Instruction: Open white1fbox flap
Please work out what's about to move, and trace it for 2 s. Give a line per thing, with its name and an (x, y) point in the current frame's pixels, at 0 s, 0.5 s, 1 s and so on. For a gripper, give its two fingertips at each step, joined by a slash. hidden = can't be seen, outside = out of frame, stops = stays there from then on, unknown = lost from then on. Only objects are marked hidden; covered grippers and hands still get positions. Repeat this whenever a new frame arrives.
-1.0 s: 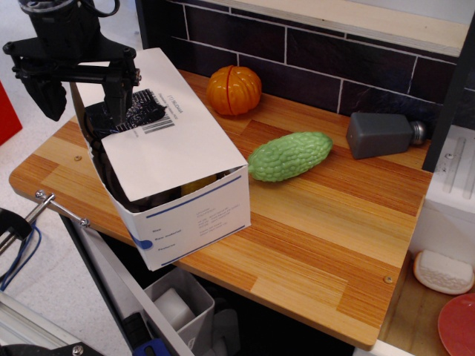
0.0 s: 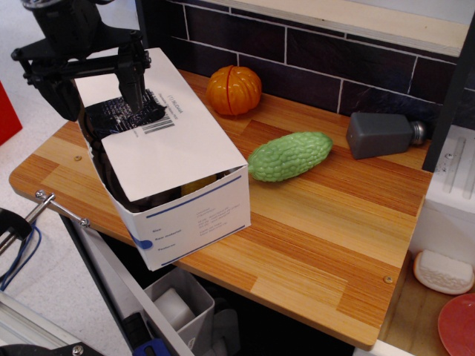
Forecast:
white box flap: (158, 125) (158, 125) (158, 125) (162, 112) (168, 93)
black gripper: (73, 121)/(137, 113) (75, 135)/(138, 119) (85, 142)/(144, 122) (93, 112)/(156, 97) (100, 67)/(169, 59)

